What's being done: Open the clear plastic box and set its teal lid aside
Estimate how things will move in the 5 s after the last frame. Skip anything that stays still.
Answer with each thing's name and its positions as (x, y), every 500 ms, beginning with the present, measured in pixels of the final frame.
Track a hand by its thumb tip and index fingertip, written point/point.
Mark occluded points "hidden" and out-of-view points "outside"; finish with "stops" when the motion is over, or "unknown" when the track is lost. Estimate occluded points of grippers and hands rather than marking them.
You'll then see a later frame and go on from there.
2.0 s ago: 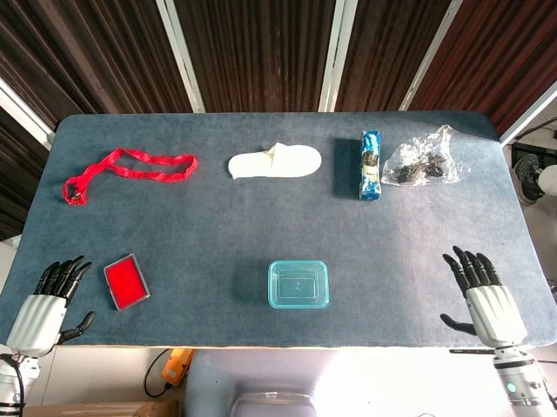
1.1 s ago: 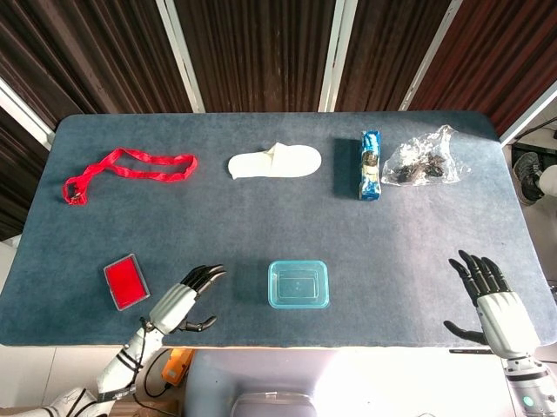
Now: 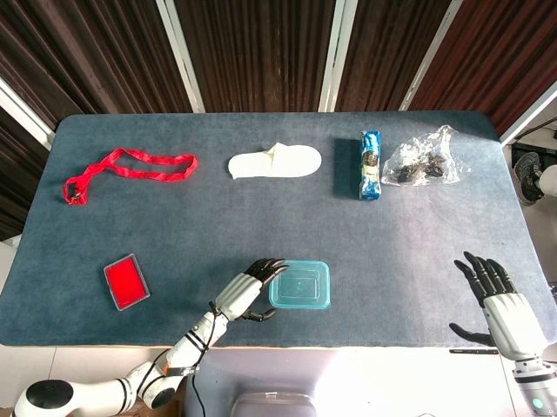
clear plastic box: (299, 285) (301, 284) (302, 281) (296, 280) (268, 272) (233, 268) (229, 268) (230, 269) (233, 267) (236, 267) (242, 273)
teal plastic lid: (299, 285) (301, 283) (303, 281) (297, 280) (268, 271) (233, 267) (228, 267) (229, 268) (232, 266) (235, 266) (242, 272)
left robot hand: (276, 309)/(289, 267) (281, 304)/(294, 259) (285, 301)/(296, 255) (280, 301)/(288, 273) (251, 294)/(257, 269) (216, 292)/(221, 264) (211, 291)/(216, 250) (215, 294)/(222, 250) (225, 291)/(233, 246) (229, 290)/(234, 247) (234, 297)/(240, 257)
right robot hand: (449, 325)/(454, 261) (450, 327)/(454, 262) (450, 328)/(453, 263) (449, 328)/(453, 264) (448, 328)/(451, 264) (446, 328)/(447, 264) (446, 328)/(447, 264) (446, 328)/(447, 264) (445, 328)/(446, 264) (443, 328)/(443, 265) (413, 327)/(409, 275)

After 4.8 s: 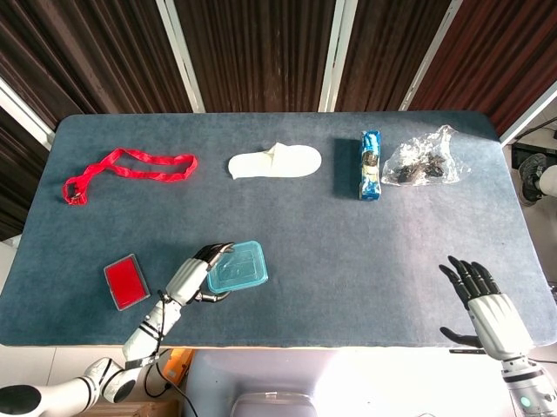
clear plastic box: (237, 268) (251, 281) (262, 292) stops
teal plastic lid: (237, 267) (251, 281) (262, 292) stops
left robot hand: (230, 291)/(234, 251) (241, 306)/(250, 265) (251, 317)/(262, 276) stops
right robot hand: (440, 328)/(439, 266) (372, 325)/(365, 288) (312, 322)/(301, 305) (292, 316)/(284, 304) (288, 318)/(281, 306) (287, 317)/(280, 307) (285, 317)/(279, 306) (286, 317)/(280, 305) (287, 315)/(281, 304) (286, 313)/(280, 301) (286, 312)/(279, 298)

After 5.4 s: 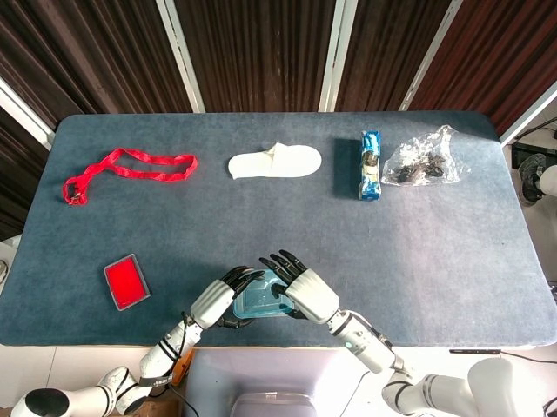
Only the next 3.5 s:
teal plastic lid: (264, 292) (263, 292) (263, 291) (266, 283) (276, 271) (340, 256) (349, 261) (349, 262)
left robot hand: (255, 319)/(264, 279) (255, 319)/(264, 279) (253, 318)/(264, 276) (248, 307)/(258, 264) (229, 295)/(237, 252) (195, 296)/(200, 253) (173, 292)/(174, 248) (126, 301)/(127, 256)
right robot hand: (286, 313)/(277, 297) (284, 310)/(279, 300) (283, 307)/(280, 299) (286, 302)/(283, 293) (296, 290)/(294, 282) (356, 275)/(354, 267) (365, 290)/(347, 254) (409, 304)/(389, 251)

